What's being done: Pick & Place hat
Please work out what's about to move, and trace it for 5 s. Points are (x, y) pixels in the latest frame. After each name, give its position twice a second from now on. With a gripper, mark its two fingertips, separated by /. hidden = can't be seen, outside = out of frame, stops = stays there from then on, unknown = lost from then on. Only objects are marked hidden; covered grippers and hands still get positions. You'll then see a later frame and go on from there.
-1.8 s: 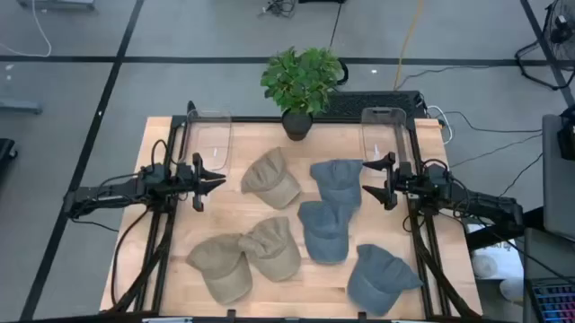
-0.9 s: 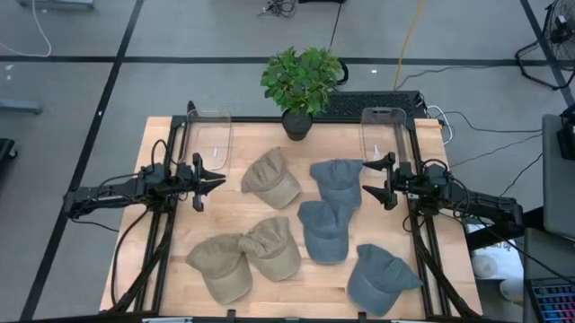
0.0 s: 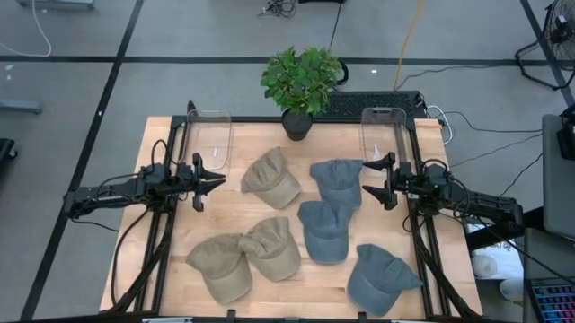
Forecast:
blue baseball cap: (382, 279) (382, 279) (382, 279) (382, 279) (382, 279) (382, 279) (382, 279) (382, 279) (382, 279) (380, 281) (367, 273)
robot's right gripper: (361, 188)/(362, 167) (361, 188)/(362, 167) (361, 188)/(362, 167) (366, 184)/(361, 172) (370, 193)/(360, 181) (364, 236)/(369, 221) (388, 264)/(399, 247) (385, 263)/(397, 246) (381, 267)/(392, 251) (379, 267)/(384, 257) (370, 255)/(370, 254)

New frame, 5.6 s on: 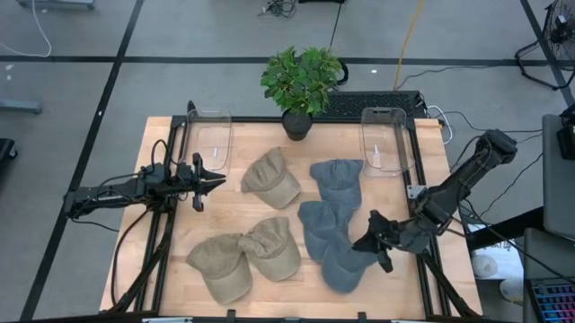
blue baseball cap: (349, 260) (347, 258) (348, 258) (349, 258) (344, 261) (344, 262) (341, 263) (340, 264) (338, 266) (338, 268) (338, 256)
robot's right gripper: (354, 248)/(353, 247) (349, 248)/(349, 235) (362, 234)/(367, 220) (362, 251)/(365, 242) (366, 250)/(357, 245) (356, 252)/(352, 241) (351, 254)/(345, 243) (349, 259)/(342, 246) (348, 258)/(344, 245) (346, 258)/(344, 252) (344, 255)/(344, 255)

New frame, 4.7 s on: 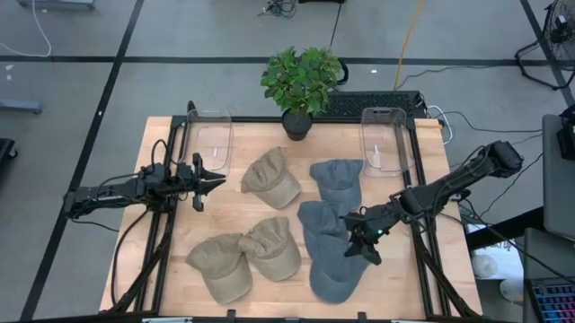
blue baseball cap: (338, 268) (338, 248) (349, 232) (358, 217) (365, 215) (375, 207) (375, 186) (376, 150) (389, 122) (389, 132) (387, 141)
robot's right gripper: (345, 255)/(344, 253) (347, 249)/(347, 249) (363, 226)/(363, 225) (372, 210)/(372, 209) (378, 208)/(379, 207) (389, 200)/(389, 200) (384, 184)/(385, 183) (386, 138)/(387, 138) (398, 116)/(399, 116) (401, 124)/(401, 123) (393, 132)/(392, 131)

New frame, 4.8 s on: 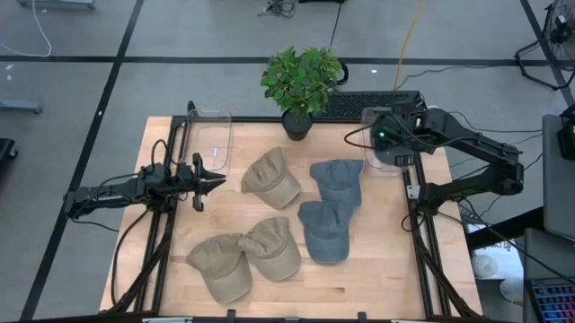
robot's right gripper: (396, 129)/(396, 128) (391, 139)/(391, 138) (395, 139)/(395, 138) (394, 131)/(394, 122) (387, 117)/(390, 107) (390, 134)/(390, 134) (389, 146)/(389, 146) (390, 153)/(390, 153) (382, 137)/(382, 137) (378, 146)/(378, 146) (378, 145)/(378, 145)

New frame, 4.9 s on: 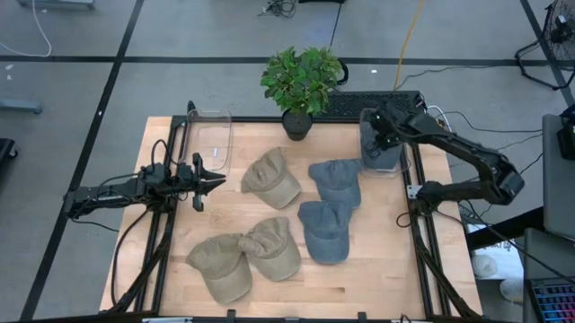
robot's right gripper: (378, 139)/(378, 139) (382, 151)/(382, 151) (383, 157)/(383, 157) (382, 155)/(382, 155) (376, 144)/(376, 144) (347, 180)/(347, 180) (344, 213)/(344, 213) (342, 217)/(342, 215) (335, 222)/(336, 205) (334, 221)/(336, 205) (330, 228)/(329, 212)

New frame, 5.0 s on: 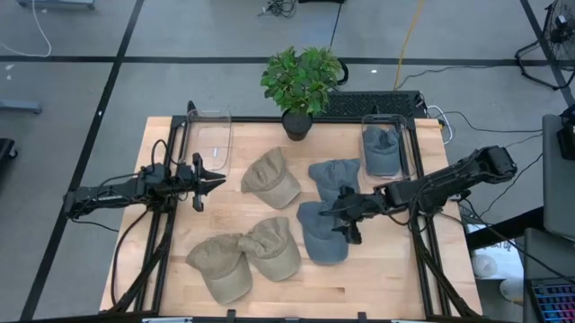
blue baseball cap: (324, 231) (325, 232) (326, 232) (326, 234) (328, 240) (327, 239) (328, 239) (330, 231) (337, 220) (352, 215) (367, 211)
robot's right gripper: (330, 228)/(329, 212) (326, 222)/(326, 207) (325, 224)/(325, 211) (329, 223)/(329, 223) (330, 228)/(330, 228) (335, 230)/(335, 230) (337, 230)/(337, 230) (337, 226)/(337, 226) (347, 213)/(347, 213) (361, 207)/(361, 207) (380, 202)/(380, 202)

